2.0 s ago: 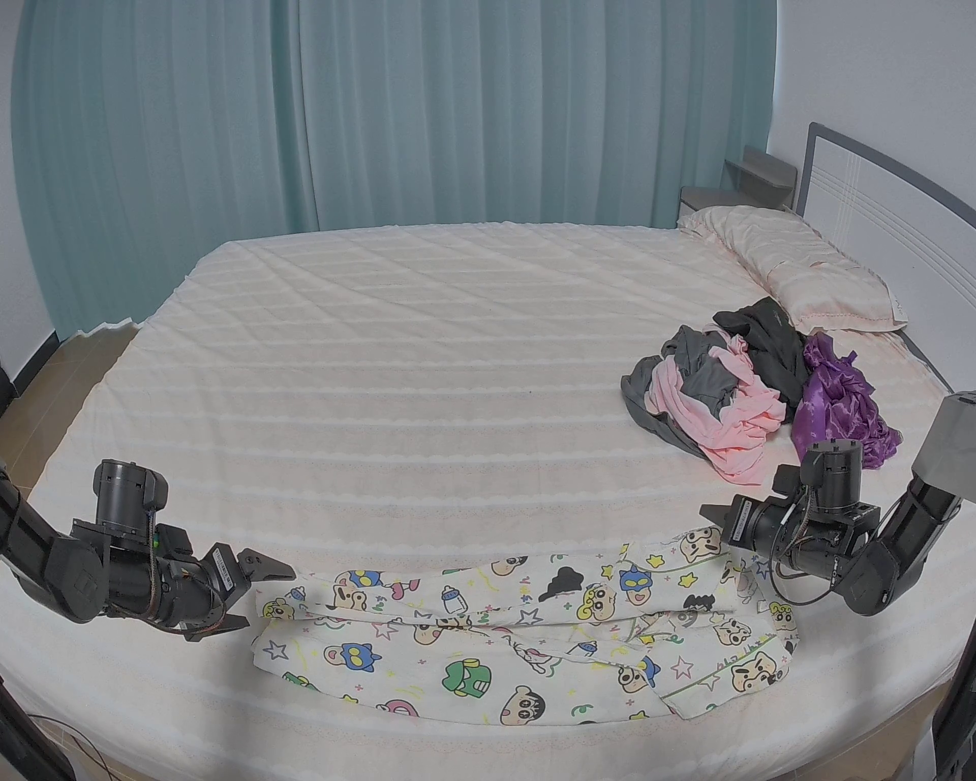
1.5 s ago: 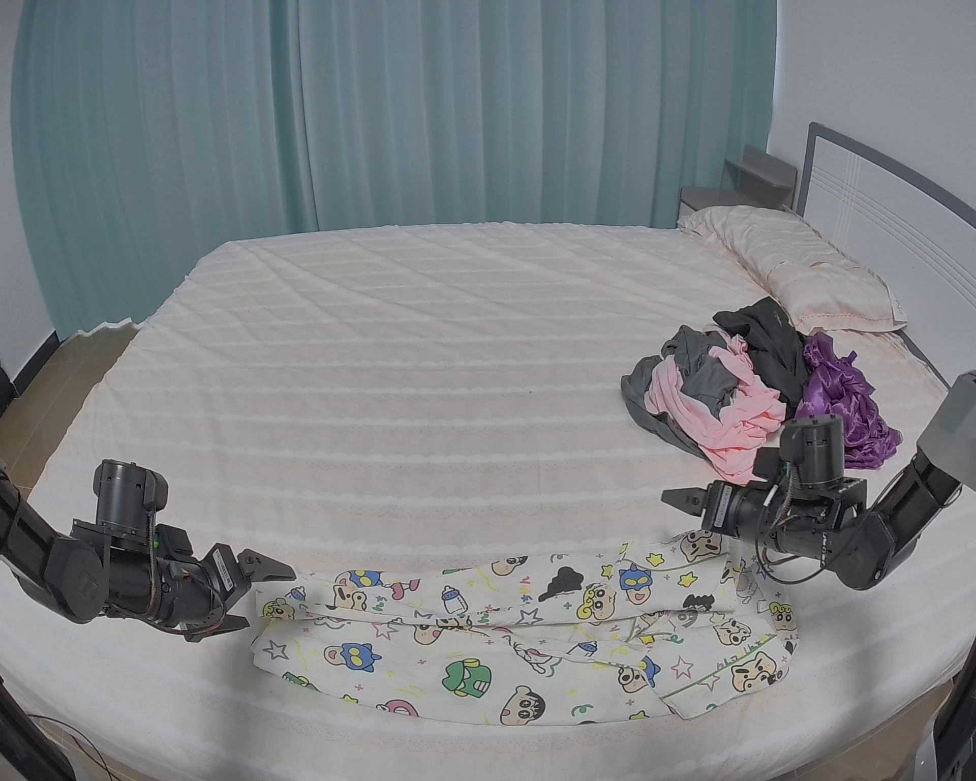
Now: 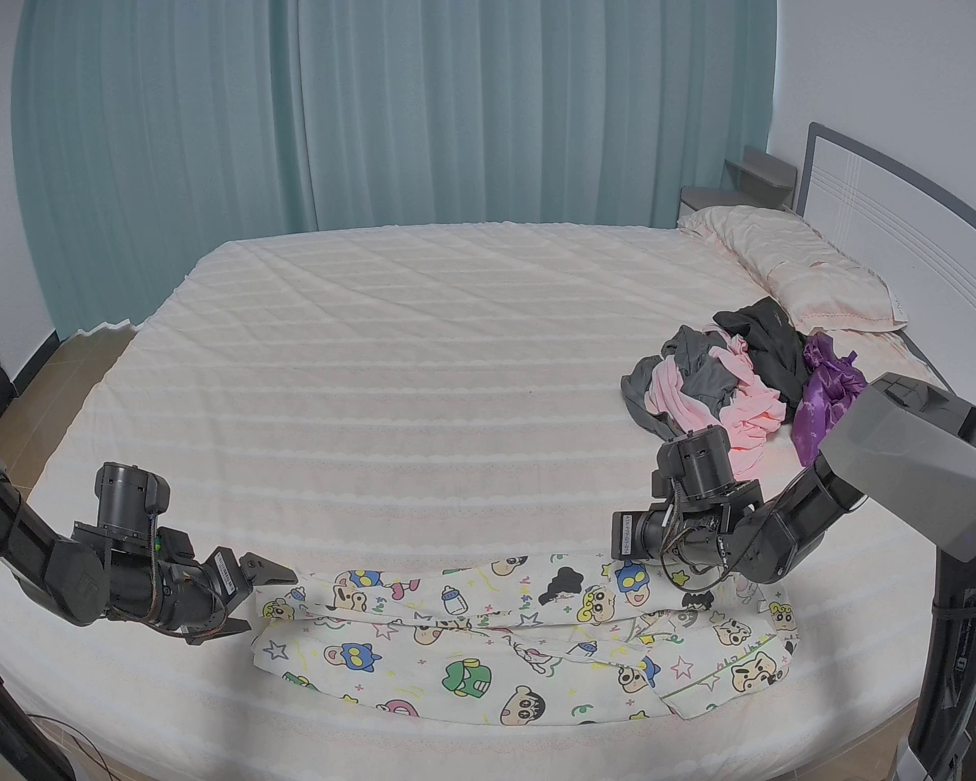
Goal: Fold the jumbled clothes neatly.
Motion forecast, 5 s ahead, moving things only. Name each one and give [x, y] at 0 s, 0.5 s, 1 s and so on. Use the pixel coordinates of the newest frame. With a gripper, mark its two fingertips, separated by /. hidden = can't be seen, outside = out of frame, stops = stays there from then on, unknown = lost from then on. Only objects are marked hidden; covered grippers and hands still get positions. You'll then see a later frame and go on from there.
robot's left gripper: [248, 625]/[295, 580] [248, 626]/[295, 582] [248, 626]/[295, 582] [248, 626]/[295, 582] [248, 626]/[295, 582] [251, 630]/[298, 585] [250, 630]/[298, 586] [249, 628]/[297, 583] [241, 601]/[287, 555] [264, 586]/[315, 558] [266, 594]/[317, 573]
robot's right gripper: [616, 531]/[620, 531] [590, 526]/[619, 525] [605, 514]/[671, 525] [649, 543]/[708, 566] [684, 534]/[741, 560] [703, 579]/[756, 598] [698, 573]/[728, 585] [727, 587]/[729, 588] [708, 583]/[752, 606] stops

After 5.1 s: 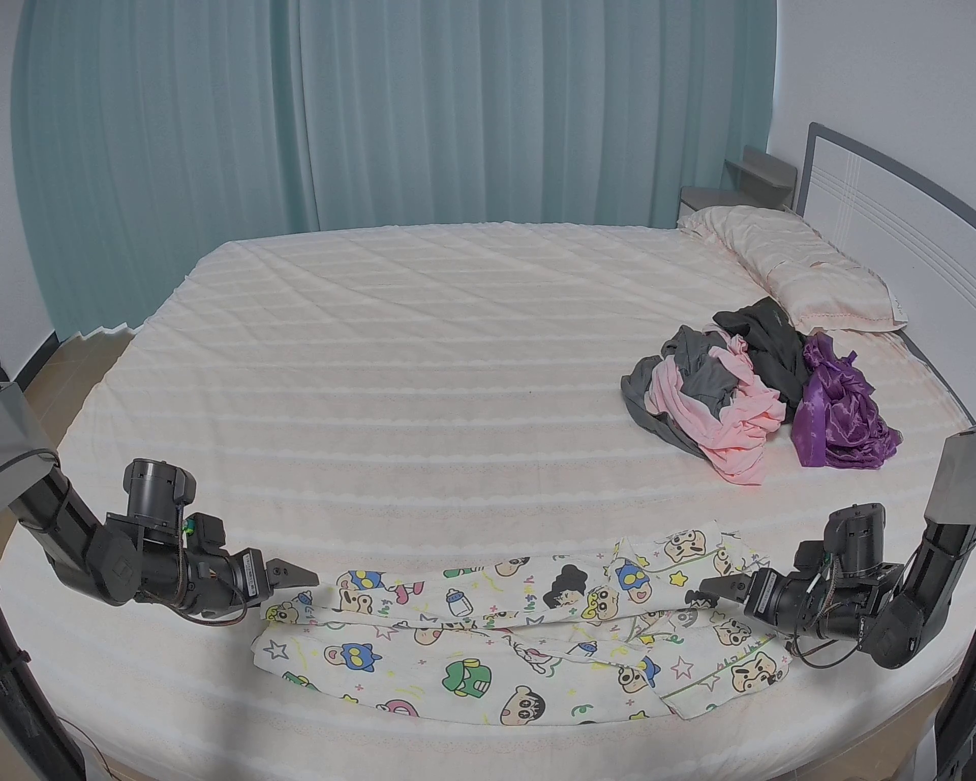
white cartoon-print pajama shirt: [538, 635] [538, 634] [537, 633] [534, 630] [518, 616] [506, 601] [518, 615] [531, 628] [531, 628] [531, 628] [524, 619]
robot's left gripper: [263, 600]/[315, 580] [267, 597]/[304, 585] [270, 585]/[272, 584] [264, 564]/[267, 563] [263, 492]/[266, 491] [282, 451]/[285, 450] [270, 524]/[272, 522] [260, 564]/[263, 563] [260, 562]/[263, 561] [260, 558]/[263, 557] [258, 524]/[261, 523]
robot's right gripper: [703, 584]/[748, 608] [705, 581]/[749, 605] [691, 556]/[741, 578] [644, 554]/[704, 563] [637, 556]/[696, 570] [634, 550]/[692, 569] [637, 548]/[694, 569] [649, 532]/[703, 561] [679, 552]/[724, 603] [673, 568]/[697, 601] [694, 558]/[695, 561]

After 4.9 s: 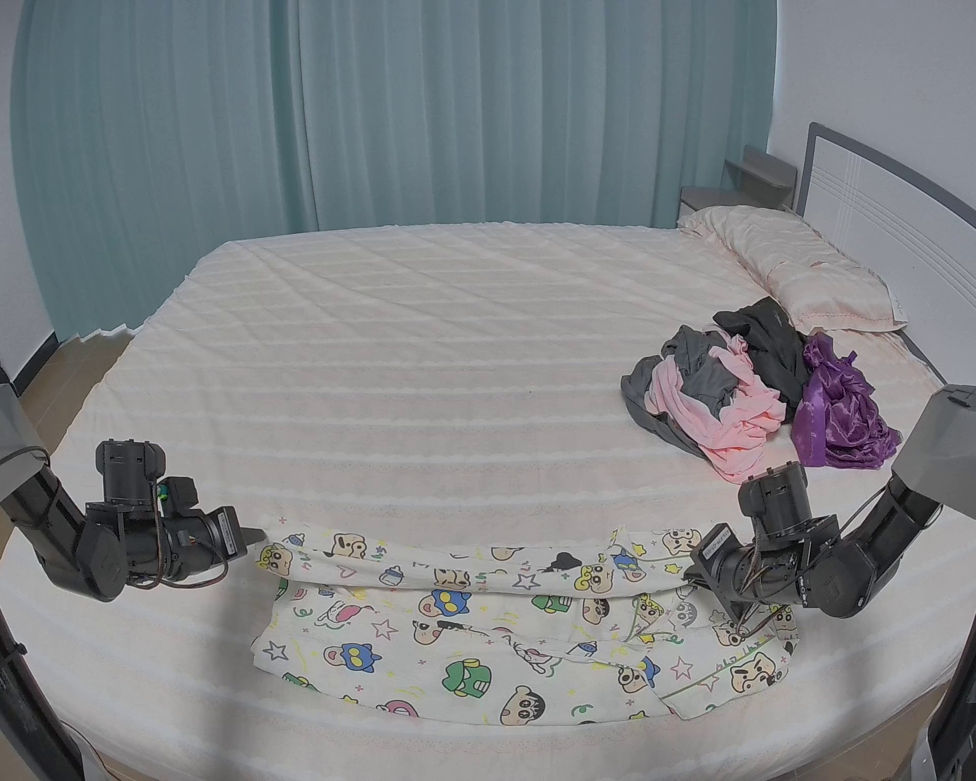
white cartoon-print pajama shirt: [526, 625] [518, 606] [518, 605] [527, 624] [532, 633] stops
robot's left gripper: [259, 537]/[262, 536] [267, 468]/[269, 466] [277, 483]/[280, 481] [269, 536]/[272, 534] [268, 581]/[271, 580] [242, 604]/[293, 585] [212, 600]/[261, 573] [208, 580]/[254, 545] [245, 556]/[299, 530] [254, 596]/[322, 590] [234, 619]/[302, 616]
robot's right gripper: [689, 573]/[691, 576] [700, 504]/[701, 507] [703, 524]/[705, 527] [704, 575]/[706, 577] [703, 610]/[706, 613] [691, 590]/[735, 633] [694, 541]/[740, 591] [681, 552]/[725, 599] [703, 554]/[745, 604] stops

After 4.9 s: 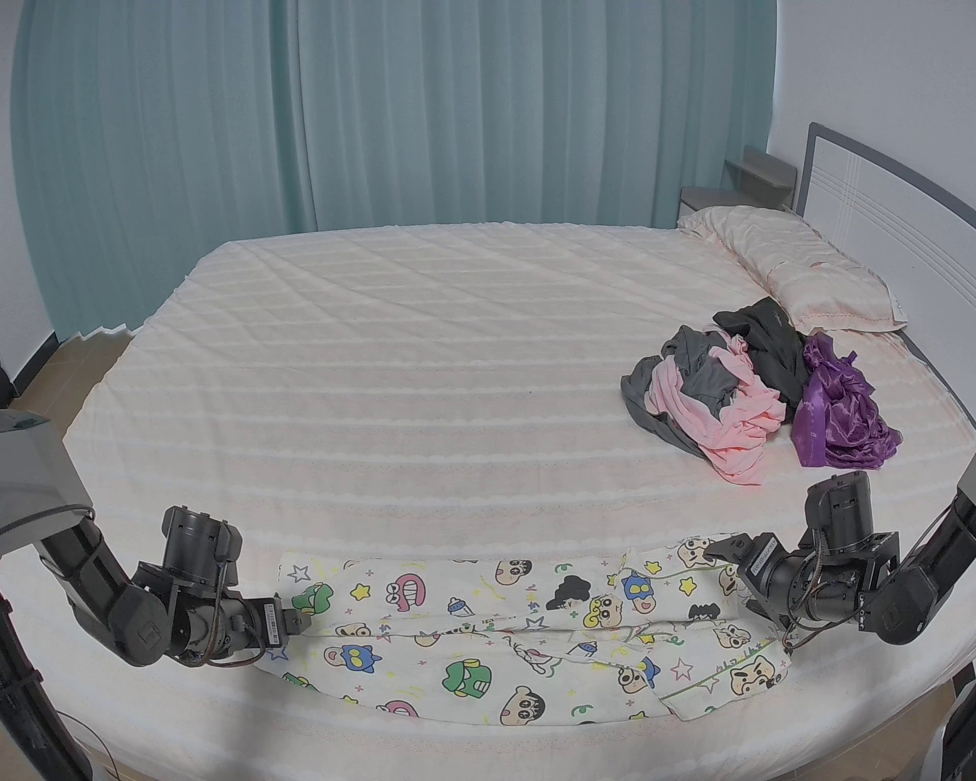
white cartoon-print pajama shirt: [532, 635] [532, 635] [532, 635] [531, 635] [521, 636] [475, 635] [405, 628] [415, 627] [449, 629] [482, 631] [498, 635]
robot's left gripper: [237, 623]/[306, 621] [247, 595]/[309, 584] [265, 604]/[323, 596] [289, 616]/[307, 613] [272, 598]/[276, 597] [215, 575]/[218, 574] [127, 545]/[130, 543] [206, 536]/[211, 534] [396, 531]/[403, 529] [536, 533]/[544, 532] [508, 545]/[611, 518]

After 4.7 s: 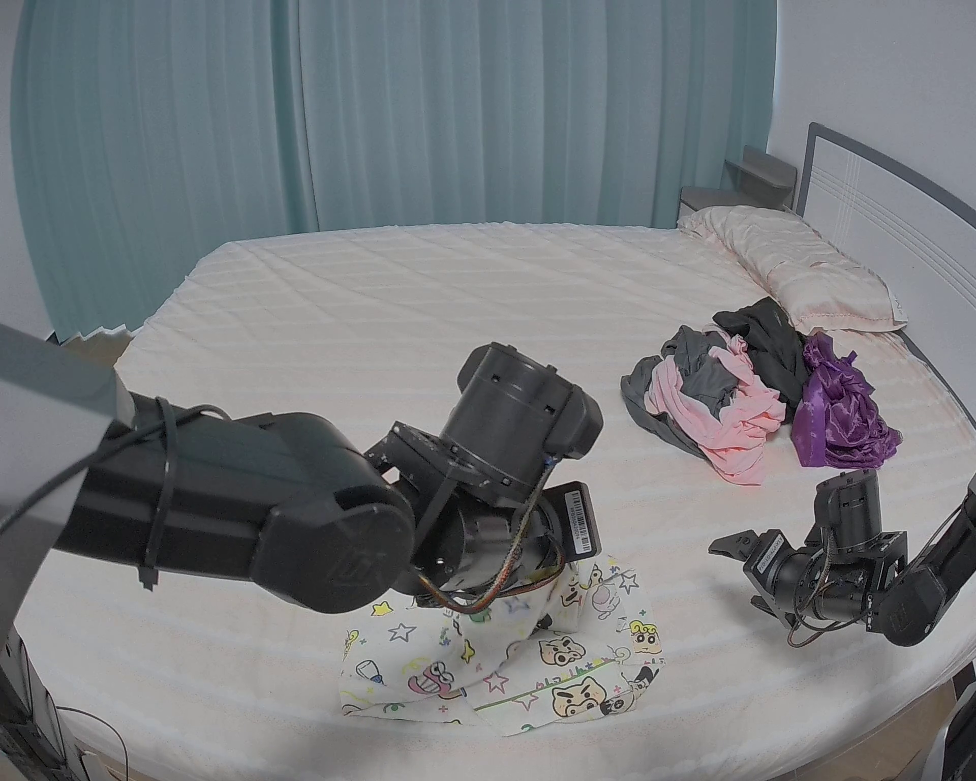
white cartoon-print pajama shirt: [496, 632] [499, 637] [501, 634] [502, 606] [513, 601] [537, 603] [561, 605] [567, 606] stops
robot's left gripper: [534, 537]/[574, 527] [493, 557]/[596, 529] [370, 631]/[458, 597] [310, 635]/[374, 588] [312, 640]/[367, 588] [312, 644]/[366, 592] stops
robot's right gripper: [714, 547]/[753, 598] [714, 549]/[754, 599] [711, 552]/[752, 602] [706, 556]/[747, 605] [693, 563]/[736, 610] [657, 586]/[710, 591] [639, 577]/[686, 575] [674, 605]/[677, 605] [698, 645]/[701, 644] [693, 631]/[742, 626] [662, 534]/[707, 551]

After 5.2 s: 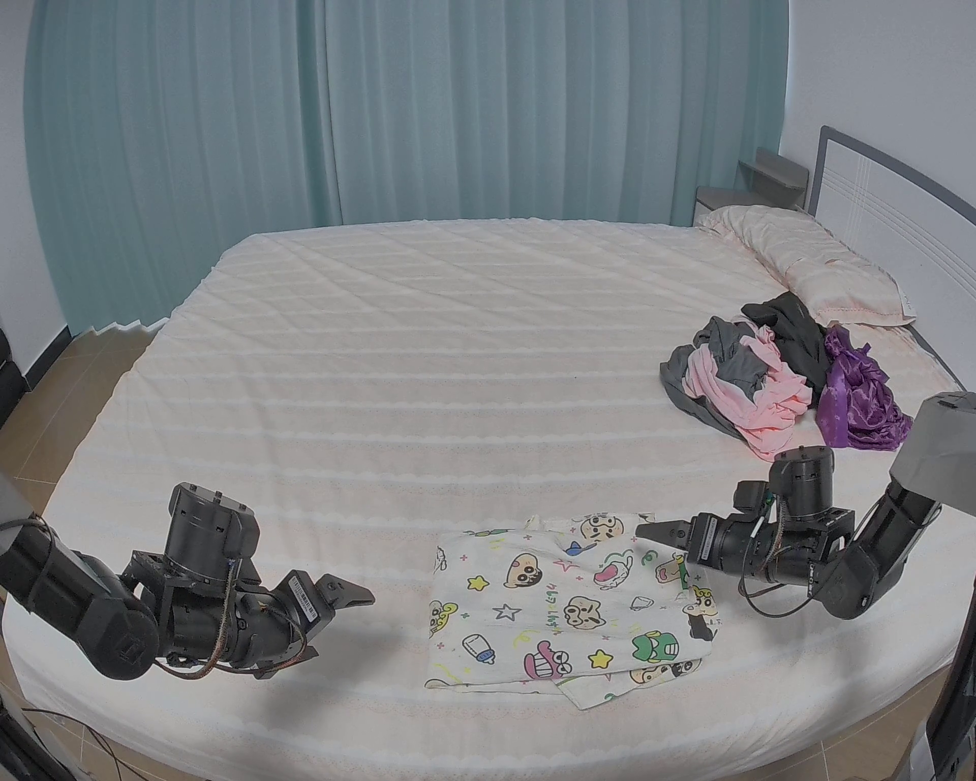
robot's right gripper: [641, 529]/[688, 545] [629, 527]/[678, 542] [630, 516]/[680, 532] [621, 525]/[671, 540] [627, 529]/[664, 541] [661, 526]/[664, 527] [675, 510]/[677, 511] [683, 508]/[686, 509] [685, 501]/[704, 512] [670, 523]/[715, 553] [661, 595]/[706, 622]

